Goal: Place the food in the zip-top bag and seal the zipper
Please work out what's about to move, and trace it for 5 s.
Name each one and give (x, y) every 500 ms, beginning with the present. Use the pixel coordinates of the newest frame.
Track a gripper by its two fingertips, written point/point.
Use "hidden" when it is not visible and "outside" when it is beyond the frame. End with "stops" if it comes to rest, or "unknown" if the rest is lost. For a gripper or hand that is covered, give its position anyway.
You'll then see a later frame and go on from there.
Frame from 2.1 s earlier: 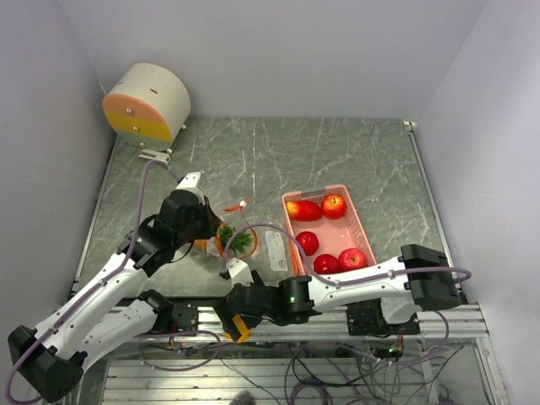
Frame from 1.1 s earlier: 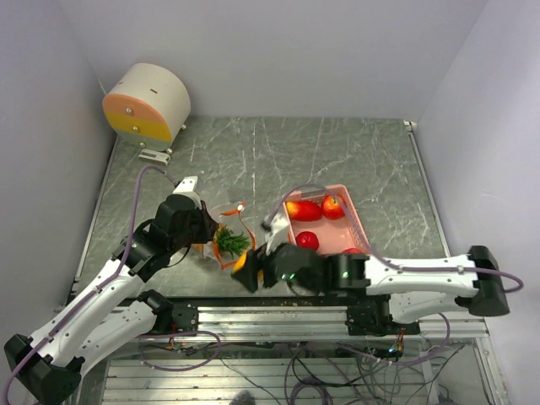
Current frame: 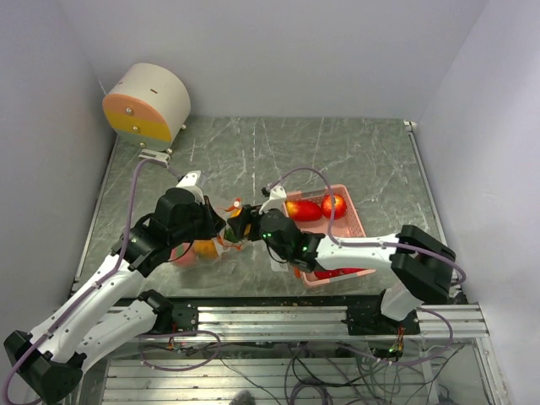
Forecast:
clear zip-top bag with orange zipper: (208, 240) (208, 240) (203, 239) (202, 237) (196, 237) (194, 236) (196, 233) (201, 232) (205, 235) stops
yellow bell pepper: (239, 219) (235, 218) (230, 219) (230, 216) (224, 217) (220, 214) (215, 214) (212, 216) (219, 214) (215, 212) (213, 212)
toy pineapple: (213, 244) (214, 243) (208, 246) (206, 244) (199, 241) (198, 241) (203, 240) (208, 239) (211, 241) (213, 242) (216, 242)
pink peach: (183, 255) (187, 258) (177, 260) (175, 257) (170, 256) hidden hidden hidden hidden hidden (189, 261)
robot's left gripper: (225, 222)/(225, 222) (230, 224)/(230, 224) (217, 227)/(220, 227) (200, 223)/(228, 222) (165, 226)/(192, 212) (164, 244)/(179, 232) (172, 237)/(180, 230) (175, 235)/(183, 229) (178, 236)/(185, 230) (183, 236)/(190, 230) (195, 233)/(202, 228)
robot's right gripper: (231, 219)/(250, 216) (226, 215)/(245, 212) (215, 228)/(236, 223) (218, 226)/(235, 222) (209, 228)/(226, 221) (207, 226)/(223, 219) (195, 221)/(208, 213) (189, 217)/(211, 210) (200, 209)/(225, 201) (213, 215)/(224, 212) (210, 218)/(228, 213)

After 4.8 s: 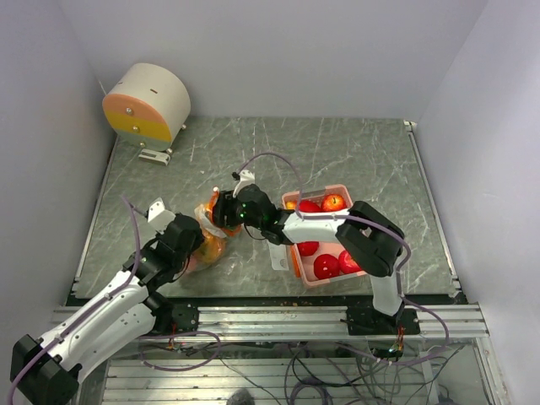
clear zip-top bag with orange zipper: (208, 235) (210, 235) (210, 234) (210, 234) (227, 228) (232, 235) (236, 240) (238, 240) stops
yellow bell pepper: (213, 212) (213, 211) (211, 213) (211, 214) (235, 193) (247, 204) (254, 213) stops
toy pineapple: (215, 242) (219, 241) (217, 240) (217, 240) (231, 227) (234, 230) stops
pink peach: (188, 262) (191, 259) (191, 261) (191, 262) (209, 254) (207, 241) (204, 232) stops
robot's left gripper: (192, 234)/(199, 228) (195, 233)/(202, 228) (193, 235)/(199, 230) (191, 236)/(198, 232) (164, 206)/(188, 191) (167, 219)/(191, 208) (170, 223)/(195, 212) (173, 223)/(198, 213) (175, 223)/(200, 214) stops
robot's right gripper: (208, 215)/(220, 212) (218, 215)/(240, 207) (229, 231)/(242, 224) (228, 228)/(228, 228) (223, 197)/(223, 197) (225, 248)/(226, 246) (242, 252)/(265, 235) (272, 220)/(300, 221) (277, 210)/(297, 215) (279, 214)/(294, 218) (282, 213)/(286, 215)

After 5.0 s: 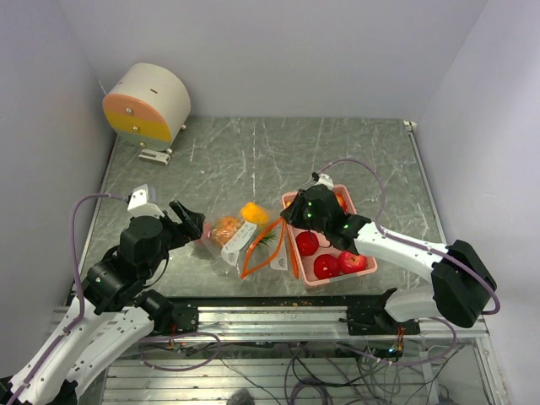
clear zip-top bag with orange zipper: (240, 239) (233, 237) (246, 214) (237, 230) (233, 243) (240, 244) (235, 244) (226, 244) (213, 241) (210, 241) (230, 218)
yellow bell pepper: (255, 213) (246, 209) (231, 198) (206, 229) (205, 255) (205, 245) (206, 249) (197, 258) (183, 263) (181, 258) (209, 223)
toy pineapple: (237, 233) (232, 232) (254, 218) (243, 238) (245, 243) (246, 251) (247, 246) (239, 247) (222, 242) (219, 238) (243, 227)
pink peach: (203, 233) (199, 238) (233, 222) hidden (218, 234) hidden hidden hidden hidden hidden hidden
robot's left gripper: (178, 223)/(202, 215) (175, 218)/(201, 211) (169, 181)/(198, 189) (207, 180)/(229, 203) (219, 201)/(233, 233) (241, 207)/(248, 230) (251, 219)/(251, 219) (243, 215)/(243, 215) (214, 209)/(214, 209) (185, 207)/(185, 207) (174, 191)/(201, 216)
robot's right gripper: (282, 213)/(286, 214) (277, 207)/(278, 207) (246, 175)/(247, 174) (239, 197)/(239, 195) (249, 213)/(248, 211) (249, 218)/(249, 216) (248, 215)/(247, 213) (244, 210)/(244, 208) (246, 212)/(246, 211) (246, 209)/(246, 208) (257, 206)/(257, 205)

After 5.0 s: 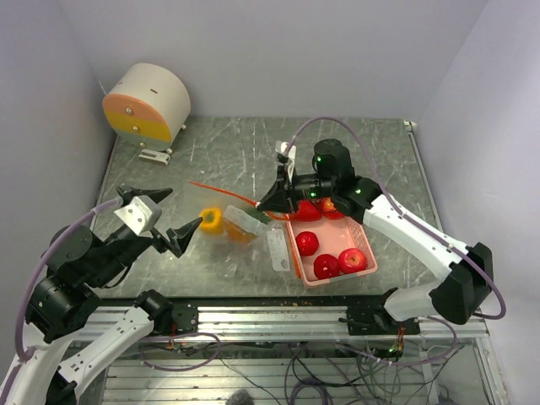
clear zip-top bag with orange zipper: (232, 216) (236, 225) (238, 228) (233, 231) (228, 233) (225, 234) (223, 235) (238, 222) (233, 217) (239, 207) (237, 203)
yellow bell pepper: (212, 220) (219, 225) (221, 229) (218, 234) (214, 242) (211, 246) (208, 247) (239, 238) (220, 225) (227, 223) (223, 217)
toy pineapple: (246, 226) (246, 232) (246, 234) (244, 234) (243, 233) (241, 233) (237, 235) (255, 218) (242, 219) (248, 207) (243, 204)
pink peach: hidden hidden hidden hidden hidden hidden hidden (273, 223) (256, 227) (266, 220) (264, 215)
robot's left gripper: (174, 189)/(202, 216) (239, 185)/(249, 221) (238, 205)/(244, 235) (237, 220)/(237, 220) (231, 218)/(231, 218) (228, 220)/(228, 220) (227, 221)/(227, 221) (228, 210)/(228, 210) (220, 196)/(225, 202) (197, 183)/(222, 207) (201, 183)/(226, 208)
robot's right gripper: (258, 207)/(258, 205) (250, 225)/(250, 223) (252, 222)/(252, 220) (254, 221)/(254, 219) (259, 212)/(270, 188) (267, 212)/(286, 196) (260, 211)/(263, 208) (263, 184)/(263, 183) (242, 195)/(243, 194) (246, 174)/(247, 173) (243, 184)/(243, 183)

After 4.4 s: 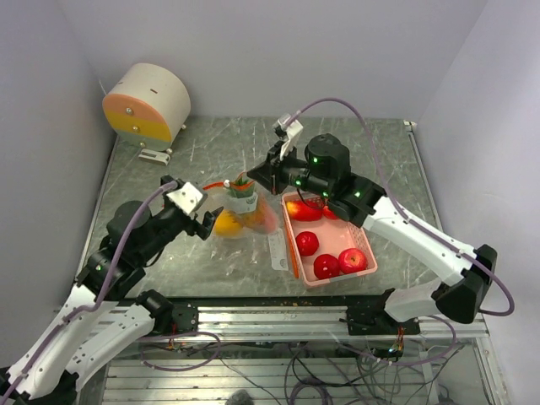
clear zip-top bag with orange zipper: (240, 208) (237, 204) (235, 200) (241, 201) (247, 220) (204, 182) (206, 208) (215, 219) (220, 226) (225, 230) (226, 235)
yellow bell pepper: (227, 224) (224, 218) (221, 212) (233, 215) (248, 224) (197, 188) (189, 211) (203, 226) (204, 232) (207, 237) (208, 244)
toy pineapple: (248, 208) (244, 204) (239, 201) (244, 202) (250, 218) (214, 184) (210, 214) (226, 227) (227, 231) (229, 234) (228, 240)
pink peach: (266, 221) (264, 215) (263, 210) (274, 214) (283, 227) (242, 199) (233, 225) (247, 232) (250, 234) (255, 236) (256, 242)
pink plastic basket: (329, 235) (329, 235) (329, 235) (329, 235) (337, 235) stops
red-yellow mango: (304, 210) (304, 210) (304, 210) (304, 210) hidden (316, 212) hidden (316, 212) stops
red pomegranate: (307, 243) (307, 243) (307, 243) (307, 243) (320, 241) (338, 233) stops
robot's left gripper: (198, 184)/(223, 207) (202, 183)/(226, 208) (196, 183)/(222, 209) (192, 184)/(219, 209) (190, 186)/(217, 210) (189, 186)/(217, 210) (187, 187)/(214, 211) (211, 193)/(225, 217) (203, 192)/(217, 218) (215, 212)/(215, 212) (214, 214)/(214, 214)
robot's right gripper: (248, 174)/(249, 173) (240, 191)/(241, 190) (240, 178)/(240, 177) (240, 169)/(241, 168) (230, 207)/(231, 207) (241, 141)/(241, 140) (239, 210)/(240, 210) (246, 200)/(246, 200) (251, 212)/(251, 211) (256, 212)/(256, 211) (240, 209)/(242, 193)

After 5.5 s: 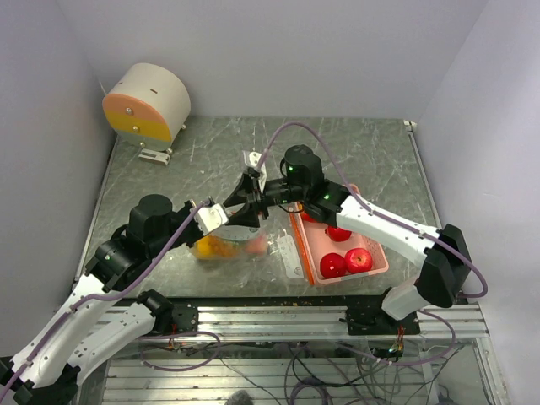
clear zip-top bag with orange zipper: (226, 237) (226, 237) (224, 238) (199, 220) (170, 214) (136, 201) (124, 202) (119, 202) stops
clear zip-top bag with orange zipper: (265, 254) (265, 254) (265, 254) (265, 254) (265, 254) (265, 254) (265, 254) (255, 217) (249, 171) (249, 153) (245, 149)
yellow bell pepper: (207, 246) (207, 246) (203, 249) (184, 243) (167, 239) (155, 238) hidden hidden (139, 226) stops
toy pineapple: (228, 242) (228, 242) (225, 242) (204, 226) (181, 216) hidden hidden hidden (129, 197) stops
pink peach: (256, 245) (256, 245) (253, 244) (228, 221) (197, 205) (175, 199) (167, 196) (161, 194) stops
robot's left gripper: (214, 215)/(214, 215) (214, 216)/(214, 216) (213, 215)/(213, 215) (195, 203)/(195, 203) (146, 185)/(159, 187) (144, 177)/(179, 176) (149, 186)/(184, 188) (153, 189)/(186, 192) (154, 190)/(185, 193) (198, 182)/(211, 190) (212, 181)/(212, 190)
robot's right gripper: (224, 222)/(223, 207) (224, 218)/(224, 210) (231, 213)/(231, 212) (256, 201)/(262, 185) (271, 189)/(295, 178) (254, 238)/(276, 222) (255, 282)/(273, 259) (259, 259)/(260, 258) (262, 165)/(262, 165) (257, 162)/(257, 162) (255, 163)/(254, 162)

